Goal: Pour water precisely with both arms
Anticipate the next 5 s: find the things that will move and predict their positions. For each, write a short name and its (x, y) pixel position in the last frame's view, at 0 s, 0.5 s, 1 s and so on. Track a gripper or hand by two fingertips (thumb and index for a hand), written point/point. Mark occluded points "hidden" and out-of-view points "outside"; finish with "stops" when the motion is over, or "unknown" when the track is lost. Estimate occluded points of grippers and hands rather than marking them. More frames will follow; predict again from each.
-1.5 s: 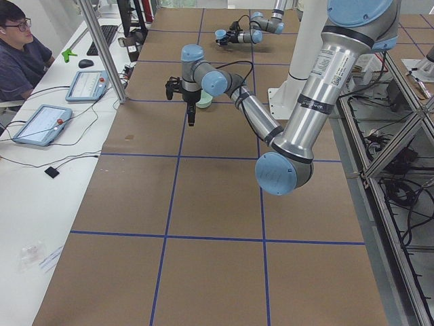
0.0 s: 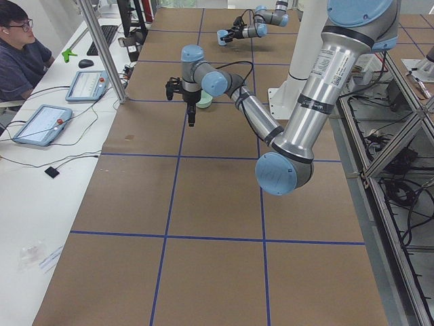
robot's left gripper: (191, 127)/(192, 113) (192, 127)/(192, 113) (192, 127)/(192, 114) (192, 127)/(192, 113) (194, 124)/(194, 111) (198, 114)/(197, 101) (201, 110)/(199, 96) (204, 108)/(202, 94) (205, 108)/(204, 94) (206, 109)/(205, 97) (205, 109)/(205, 101)
robot's right gripper: (223, 40)/(227, 32) (225, 41)/(229, 34) (227, 39)/(231, 32) (227, 35)/(230, 27) (222, 26)/(225, 16) (216, 22)/(218, 10) (211, 18)/(212, 7) (209, 20)/(209, 11) stops

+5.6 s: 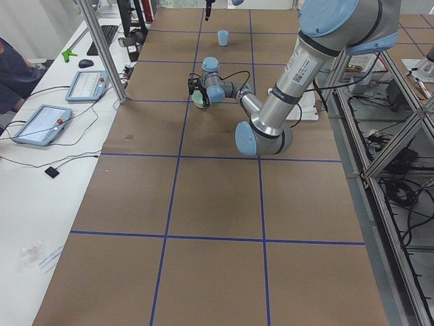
pale green bowl: (202, 99) (202, 98) (201, 97) (200, 101) (200, 109) (200, 130) (202, 159) (204, 170) (206, 175) stops
hand on the left: outside outside outside outside (41, 65)/(45, 67) (40, 66)/(44, 68) (40, 68)/(44, 70) (40, 68)/(44, 70) (41, 68)/(44, 70) (32, 63)/(35, 63) (8, 47)/(7, 44)
robot's left gripper: (205, 107)/(204, 101) (204, 105)/(204, 104) (203, 104)/(203, 104) (201, 99)/(201, 99) (200, 110)/(200, 109) (197, 138)/(197, 138) (199, 168)/(199, 167) (204, 180)/(204, 180) (208, 186)/(208, 186) stops

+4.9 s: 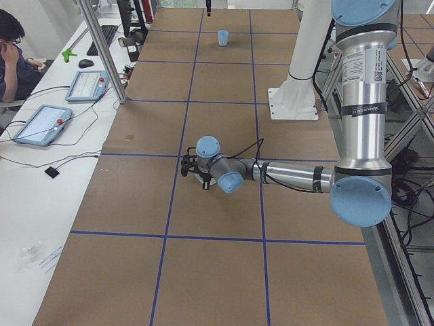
hand on the left: (5, 46)/(3, 42) (22, 54)/(23, 54) (32, 60)/(36, 62) outside outside outside outside outside outside outside outside
hand on the right: (40, 66)/(44, 68) (41, 66)/(44, 68) (35, 59)/(37, 60) (18, 40)/(17, 37) (19, 44)/(18, 41) (27, 56)/(29, 56) (35, 68)/(39, 70) outside outside outside outside
robot's left gripper: (207, 183)/(207, 183) (207, 184)/(207, 182) (206, 189)/(208, 175) (200, 191)/(203, 173) (174, 197)/(181, 178) (162, 224)/(171, 203) (166, 238)/(173, 214) (170, 242)/(177, 219) (174, 244)/(179, 220) (182, 241)/(185, 217) (183, 240)/(186, 216)
robot's right gripper: (211, 18)/(210, 11) (211, 18)/(210, 11) (211, 18)/(210, 11) (211, 18)/(211, 11) (213, 15)/(212, 9) (215, 11)/(214, 5) stops

